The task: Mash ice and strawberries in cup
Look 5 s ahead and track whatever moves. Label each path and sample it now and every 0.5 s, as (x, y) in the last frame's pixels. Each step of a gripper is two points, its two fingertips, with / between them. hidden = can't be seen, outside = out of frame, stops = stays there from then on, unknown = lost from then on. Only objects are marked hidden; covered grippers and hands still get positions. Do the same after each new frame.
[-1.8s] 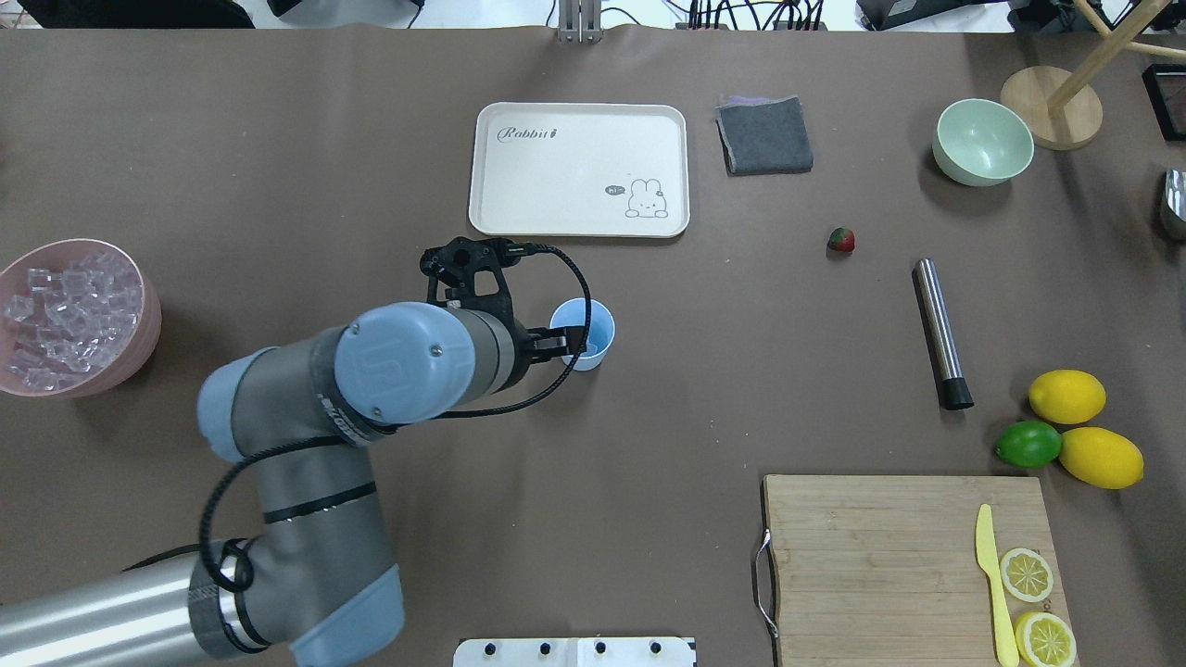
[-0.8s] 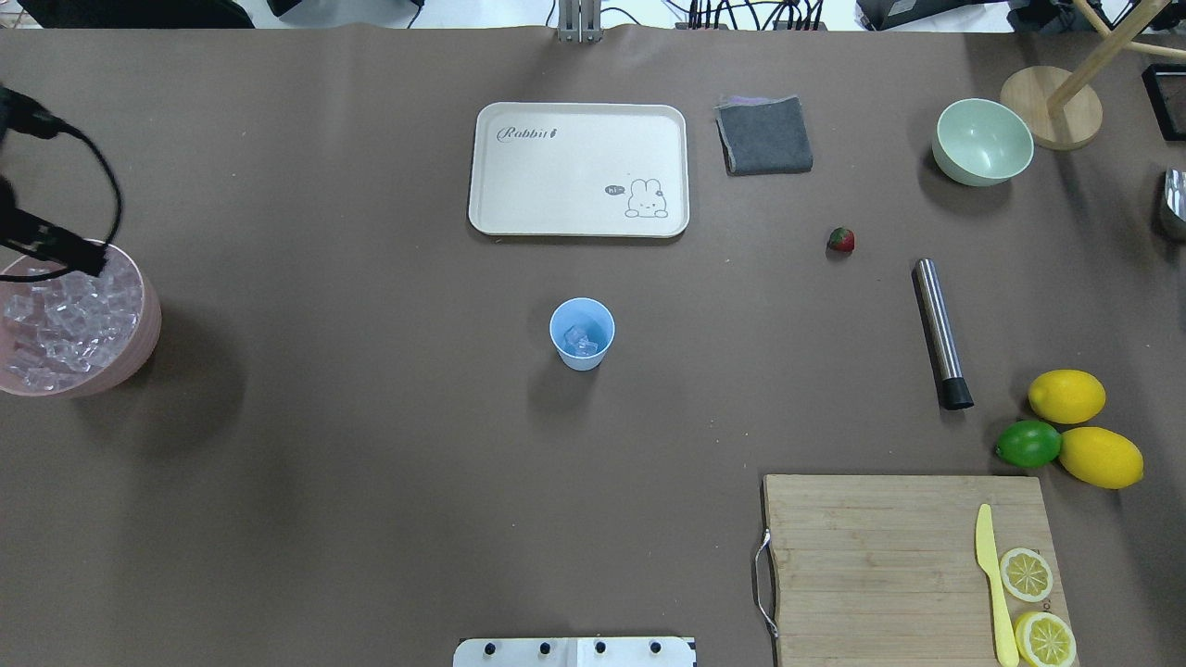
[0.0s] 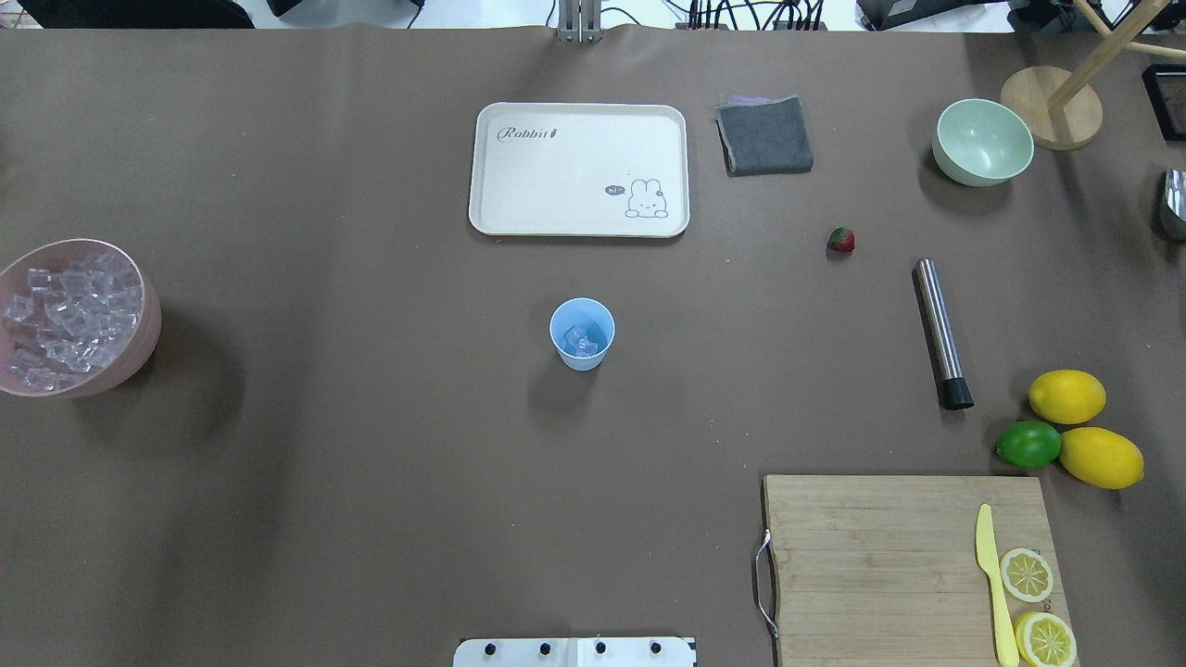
red strawberry: (841, 241) (841, 241) (841, 241) (841, 241) (841, 241) (841, 241) (837, 239) (829, 234) (820, 229) (732, 233) (624, 270)
robot's right gripper: outside (1143, 272)/outside (972, 232)/(1037, 222) (863, 221)/(926, 212) (835, 232)/(897, 223) (819, 244)/(877, 236) (817, 246)/(868, 239) (821, 248)/(849, 245) (800, 237)/(823, 235) (710, 237)/(735, 233) (600, 273)/(627, 270)

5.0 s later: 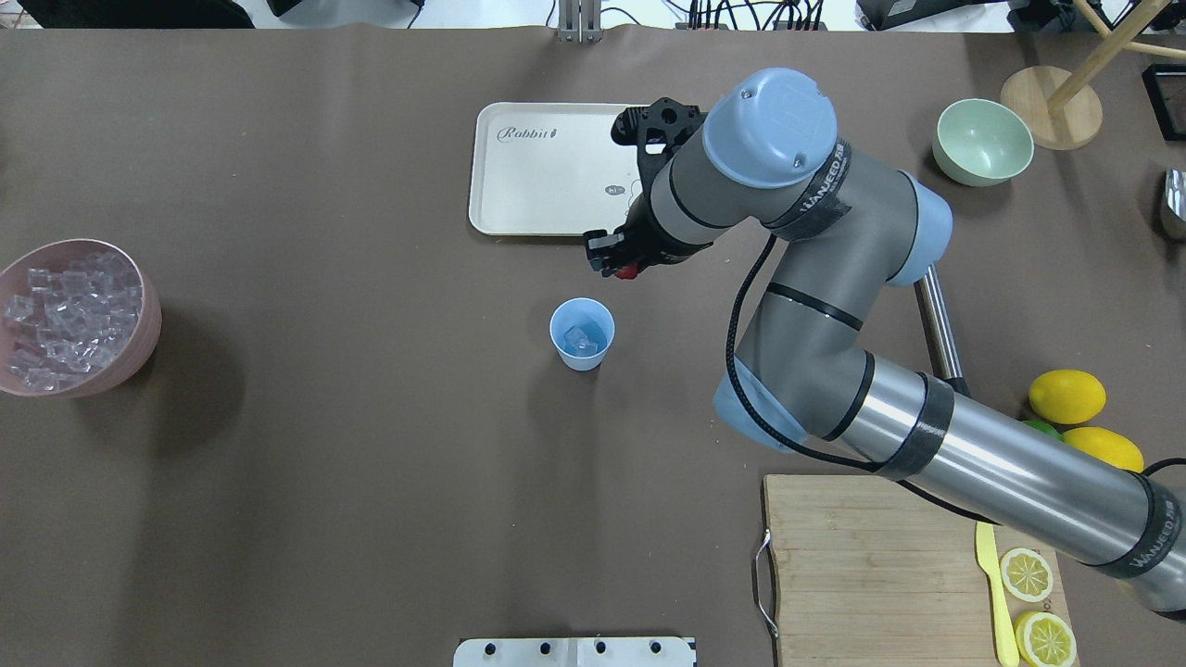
red strawberry: (626, 267) (601, 299) (576, 331) (571, 343) stops
robot's right gripper: (606, 269)/(632, 266) (569, 305)/(596, 301) (547, 322)/(593, 316) (535, 330)/(611, 323) (606, 305)/(683, 301) (745, 253)/(819, 240) (864, 248)/(936, 233) (897, 262)/(968, 248) (912, 269)/(979, 258) (908, 272)/(975, 270) (913, 281)/(977, 281)

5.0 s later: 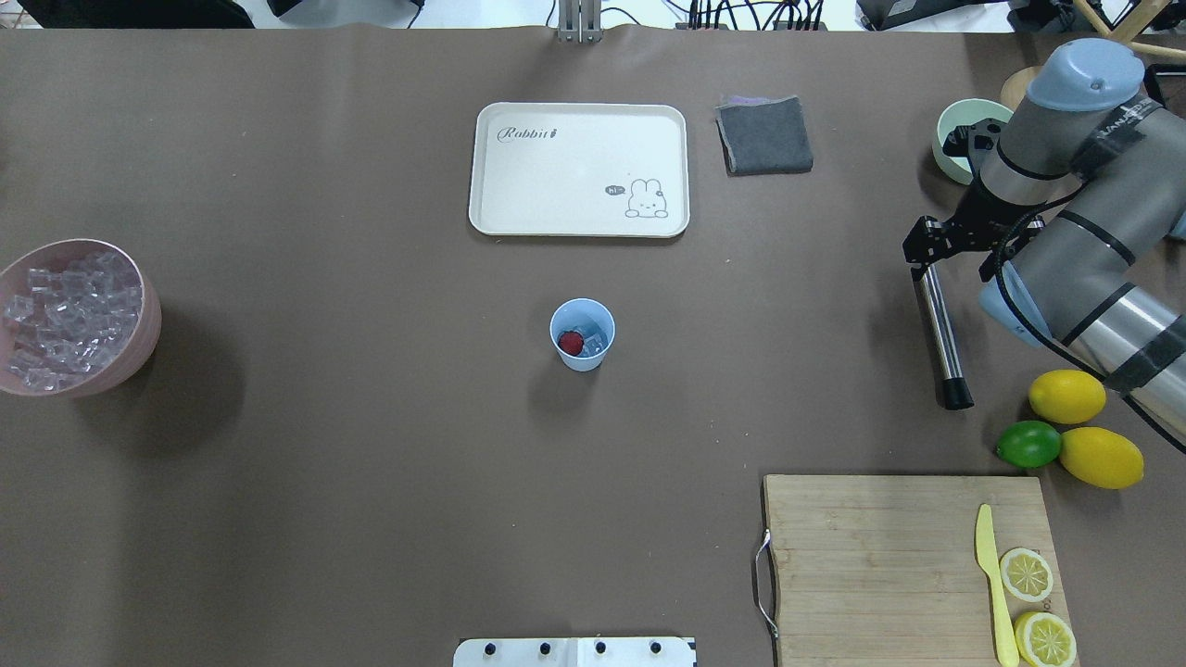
steel muddler with black tip: (941, 333) (941, 333) (941, 333) (936, 333) (917, 320) (873, 290) (816, 266) (760, 241) (698, 251) (635, 267) (579, 279)
robot's right gripper: (913, 280)/(977, 280) (900, 296)/(957, 296) (907, 307)/(954, 306) (908, 306)/(942, 305) (895, 291)/(914, 290) (855, 260)/(875, 258) (795, 231)/(815, 225) (724, 205)/(743, 195) (654, 214)/(670, 198) (575, 260)/(591, 243) (557, 256)/(574, 239)

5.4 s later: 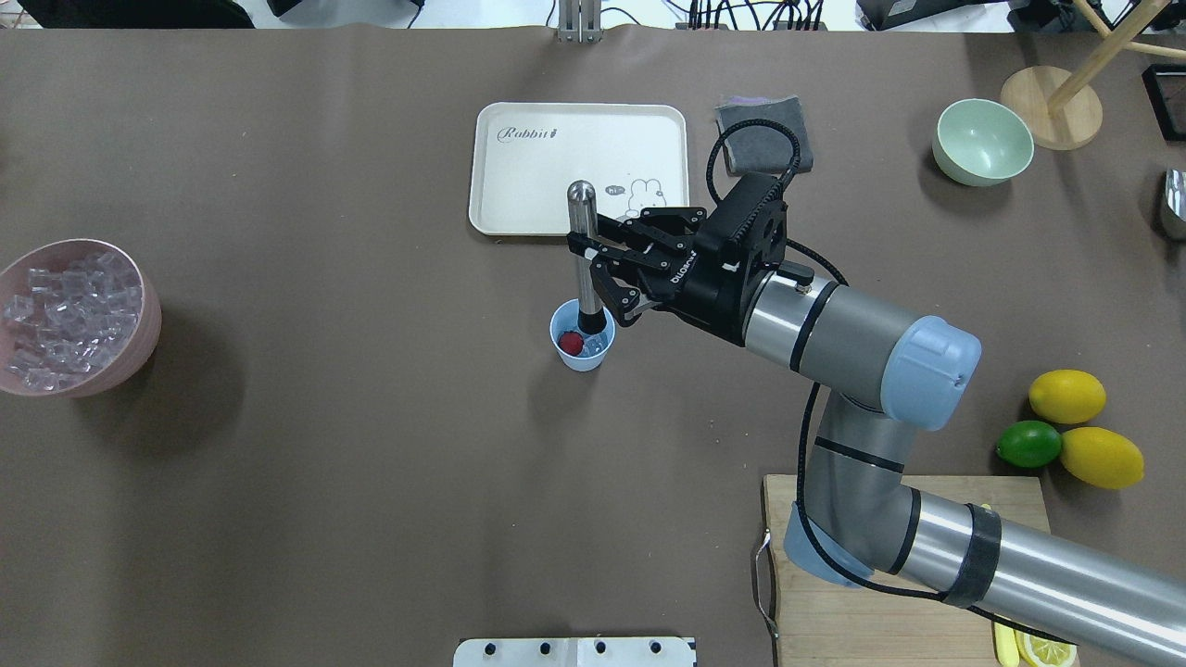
steel muddler with black tip: (587, 258) (584, 286) (581, 286) (577, 285) (574, 284) (568, 280) (563, 265) (591, 272) (688, 316) (795, 352) (880, 343)
robot's right gripper: (565, 239)/(582, 222) (562, 267)/(578, 251) (542, 259)/(559, 243) (523, 241)/(542, 225) (552, 267)/(568, 251) (546, 263)/(562, 247) (530, 234)/(550, 220) (561, 232)/(585, 224) (664, 278)/(687, 276) (774, 314)/(797, 314) (872, 313)/(895, 315)

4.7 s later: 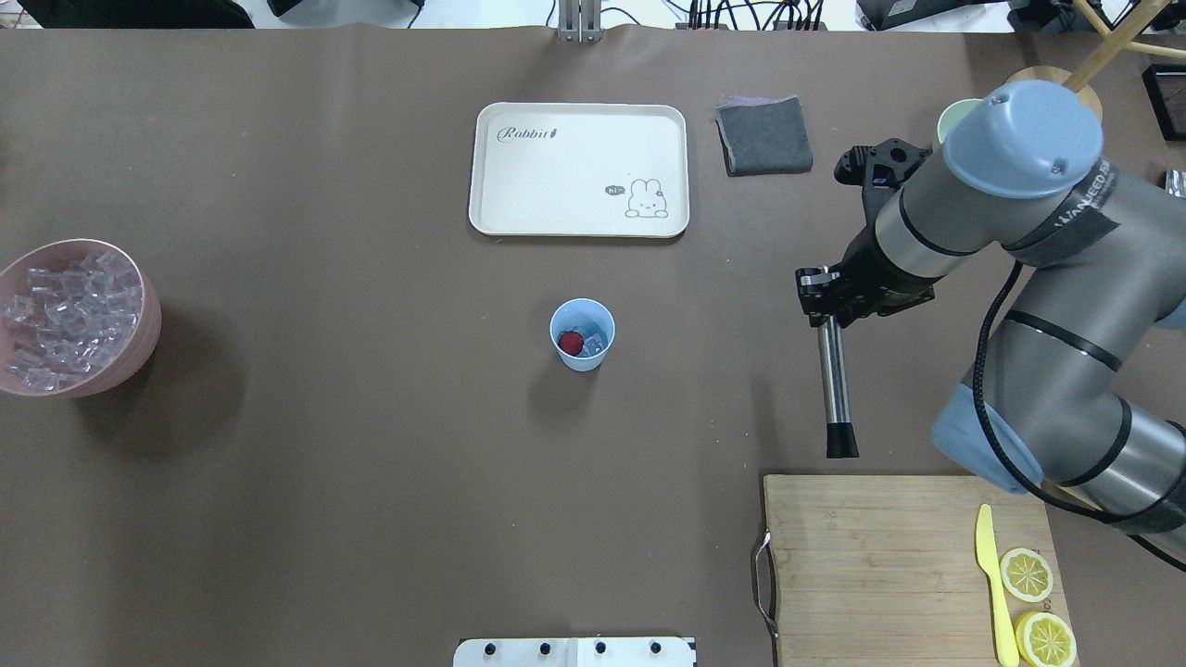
steel muddler with black tip: (832, 363) (907, 332) (955, 315) (950, 327) (945, 335) stops
robot's right gripper: (812, 322)/(834, 323) (900, 302)/(922, 303) (933, 278)/(953, 277) (923, 298)/(944, 297) (923, 309)/(943, 307) (920, 309)/(940, 308) (896, 305)/(953, 300) (882, 288)/(949, 281) (885, 242)/(953, 237) (950, 203)/(1023, 196) (1176, 237)/outside

